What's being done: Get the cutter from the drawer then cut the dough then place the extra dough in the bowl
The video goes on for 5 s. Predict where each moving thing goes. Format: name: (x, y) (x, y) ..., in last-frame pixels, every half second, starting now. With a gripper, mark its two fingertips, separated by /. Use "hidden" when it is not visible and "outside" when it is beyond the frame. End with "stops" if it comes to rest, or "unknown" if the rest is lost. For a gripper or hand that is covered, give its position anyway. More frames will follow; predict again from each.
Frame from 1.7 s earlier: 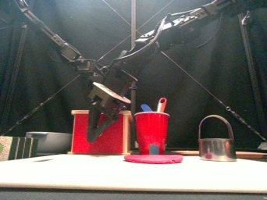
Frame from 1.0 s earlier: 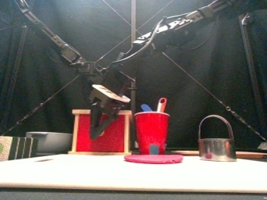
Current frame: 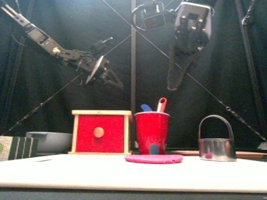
round metal cutter with handle: (217, 142) (217, 142) (214, 140) (202, 131) (189, 122) (170, 122) (157, 127) (151, 132) (151, 133) (151, 135) (151, 135)
left gripper: (123, 87)/(121, 89) (119, 67)/(116, 70) (113, 53)/(111, 56) (107, 60)/(104, 64) (100, 68)/(98, 72) (93, 76)/(91, 81) (89, 84)/(87, 88) (87, 91)/(84, 95) (86, 93)/(83, 97) (85, 95)/(83, 98) (82, 100)/(80, 103)
right gripper: (170, 90)/(174, 89) (190, 100)/(194, 99) (204, 108)/(208, 106) (196, 107)/(199, 105) (187, 107)/(189, 105) (168, 111)/(170, 108) (155, 115)/(157, 112) (150, 117)/(151, 114) (150, 119)/(151, 116) (149, 122)/(151, 118) (148, 123)/(150, 118)

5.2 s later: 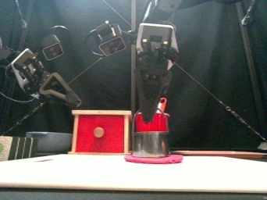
left gripper: (81, 102)/(78, 106) (87, 98)/(84, 102) (95, 81)/(93, 85) (98, 66)/(101, 76) (111, 67)/(114, 78) (115, 71)/(118, 83) (116, 76)/(119, 87) (120, 84)/(123, 94) (133, 101)/(135, 109) (138, 112)/(138, 118) (143, 118)/(142, 123)
right gripper: (147, 123)/(149, 118) (144, 108)/(146, 109) (148, 92)/(151, 94) (163, 90)/(166, 93) (166, 80)/(170, 84) (165, 78)/(167, 84) (164, 80)/(164, 87) (163, 86)/(161, 93) (161, 104)/(161, 110) (159, 114)/(159, 118) (155, 117)/(157, 121)

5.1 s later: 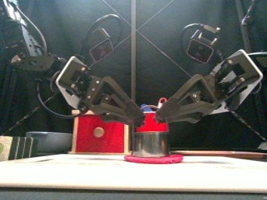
left gripper: (144, 119)/(143, 124) (144, 120)/(143, 126) (144, 122)/(143, 127) (143, 125)/(142, 128) (143, 128)/(142, 130) (143, 130)/(141, 132) (145, 133)/(143, 134) (145, 135)/(144, 136) (145, 136)/(143, 136) (146, 136)/(144, 137) (147, 135)/(146, 137)
right gripper: (155, 118)/(156, 122) (153, 122)/(155, 127) (152, 124)/(154, 127) (152, 125)/(154, 128) (153, 127)/(154, 129) (153, 129)/(155, 131) (155, 133)/(157, 134) (156, 135)/(158, 136) stops

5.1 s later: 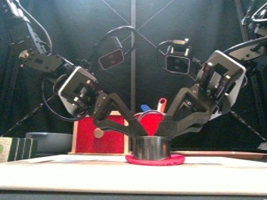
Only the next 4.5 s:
round metal cutter with handle: (152, 139) (152, 139) (152, 140) (151, 140) (154, 139) (160, 136) (158, 133) (153, 134) (153, 137) (153, 137)
flat pink dough: (155, 159) (155, 160) (155, 160) (156, 161) (159, 161) (164, 158) (165, 154) (160, 154) (156, 159) (156, 159)
left gripper: (148, 135)/(146, 137) (148, 136)/(146, 137) (148, 137)/(146, 138) (148, 138)/(146, 138) (150, 136)/(148, 138) (154, 134)/(152, 136) (151, 132)/(149, 134) (148, 122)/(145, 127) (146, 97)/(144, 107) (138, 83)/(139, 94)
right gripper: (155, 135)/(157, 137) (154, 136)/(156, 137) (154, 136)/(156, 137) (152, 137)/(154, 138) (152, 136)/(155, 137) (159, 133)/(162, 134) (159, 128)/(161, 130) (155, 129)/(158, 131) (154, 132)/(157, 133) (149, 127)/(153, 130)

